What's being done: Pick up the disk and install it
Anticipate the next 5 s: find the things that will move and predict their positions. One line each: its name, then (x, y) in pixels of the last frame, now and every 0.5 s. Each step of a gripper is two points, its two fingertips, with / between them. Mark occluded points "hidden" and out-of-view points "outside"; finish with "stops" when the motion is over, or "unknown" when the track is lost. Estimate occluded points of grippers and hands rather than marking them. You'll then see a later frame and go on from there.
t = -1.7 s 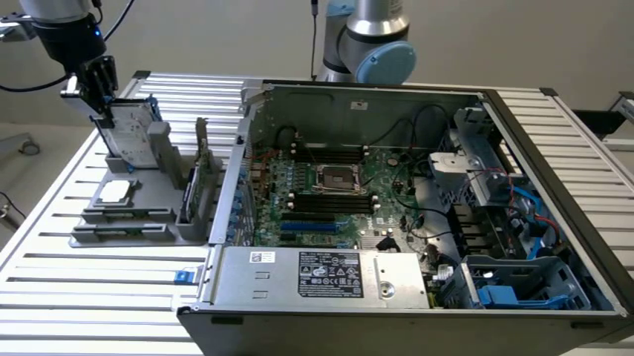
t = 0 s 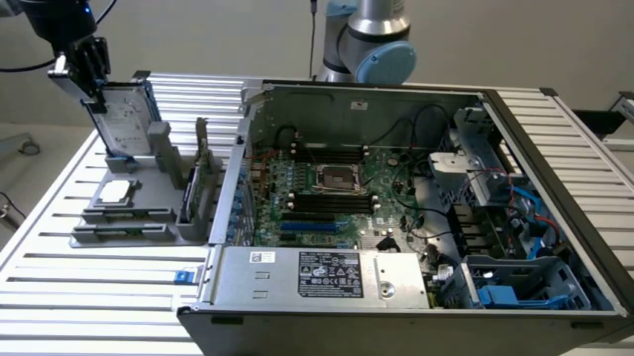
hard disk in blue caddy: (128, 121) (124, 108) (120, 97) (118, 86) (123, 74) (131, 61) (143, 52) (155, 45) (170, 41) (183, 36) (196, 30)
gripper: (107, 107)/(103, 114) (102, 95)/(97, 103) (97, 84)/(91, 91) (96, 71)/(90, 78) (102, 58)/(96, 65) (111, 44)/(105, 51) (122, 32)/(117, 39) (136, 28)/(131, 35) (150, 22)/(146, 29) (162, 17)/(158, 23) (175, 12)/(172, 19)

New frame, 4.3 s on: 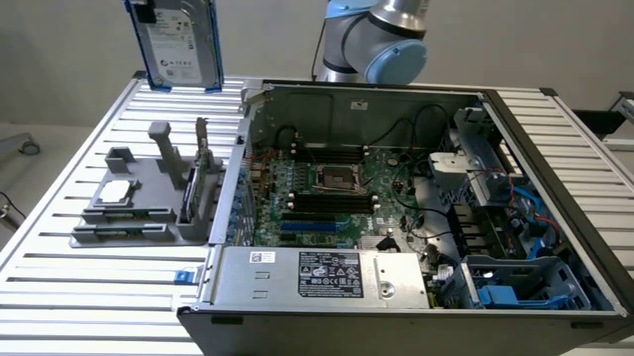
hard disk in blue caddy: (178, 39) (191, 32) (203, 27) (215, 25) (225, 26) (237, 28) (250, 31) (264, 35) (272, 38) (279, 42) (286, 45)
gripper: (157, 19)/(153, 26) (170, 14)/(166, 20) (183, 9)/(180, 16) (197, 6)/(195, 13) (206, 8)/(204, 16) (219, 11)/(217, 19) (232, 13)/(231, 21) (245, 16)/(244, 25) (256, 20)/(256, 28) (262, 23)/(261, 32) (266, 27)/(266, 36)

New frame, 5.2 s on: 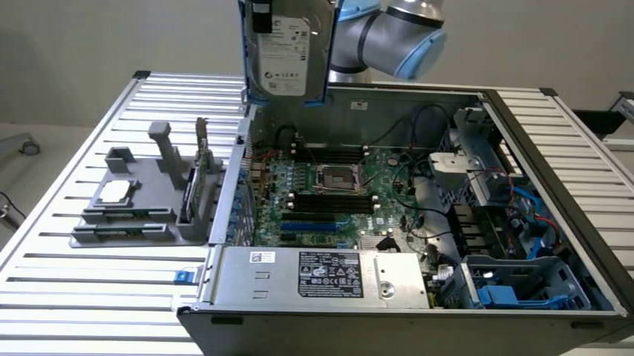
hard disk in blue caddy: (288, 46) (301, 51) (314, 55) (327, 59) (340, 63) (356, 68) (371, 74) (384, 79) (389, 84) (394, 89) (402, 95)
gripper: (268, 28)/(269, 38) (280, 32)/(280, 42) (293, 36)/(294, 46) (306, 40)/(308, 51) (320, 44)/(322, 55) (334, 49)/(336, 60) (348, 53)/(351, 65) (361, 58)/(365, 70) (367, 63)/(372, 76) (371, 69)/(375, 82) (378, 75)/(383, 89)

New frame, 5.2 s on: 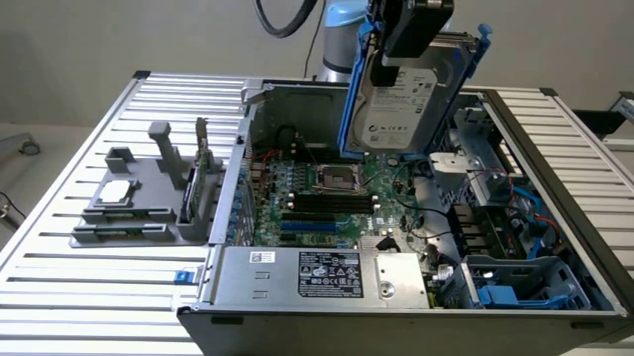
hard disk in blue caddy: (406, 97) (422, 105) (438, 113) (454, 121) (466, 131) (478, 140) (490, 150) (502, 160) (514, 169) (526, 177) (538, 186)
gripper: (382, 78)/(388, 92) (395, 85)/(402, 100) (410, 93)/(416, 108) (425, 101)/(433, 117) (440, 109)/(449, 126) (454, 117)/(463, 135) (461, 126)/(471, 145) (469, 135)/(480, 155) (483, 144)/(494, 165) (497, 153)/(509, 175) (510, 163)/(524, 186)

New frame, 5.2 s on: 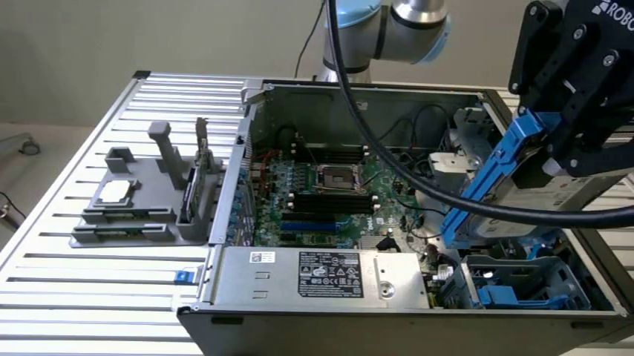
hard disk in blue caddy: (543, 189) (555, 203) (563, 213) (571, 220) (579, 223) (576, 223) (572, 222) (567, 219) (563, 219) (559, 219) (557, 220)
gripper: (516, 167)/(530, 191) (528, 178)/(543, 202) (542, 188)/(558, 214) (559, 196)/(575, 222) (564, 201)/(581, 226) (565, 203)/(580, 228) (559, 199)/(574, 223) (555, 197)/(570, 220) (552, 195)/(566, 218) (550, 195)/(563, 218) (548, 197)/(561, 218)

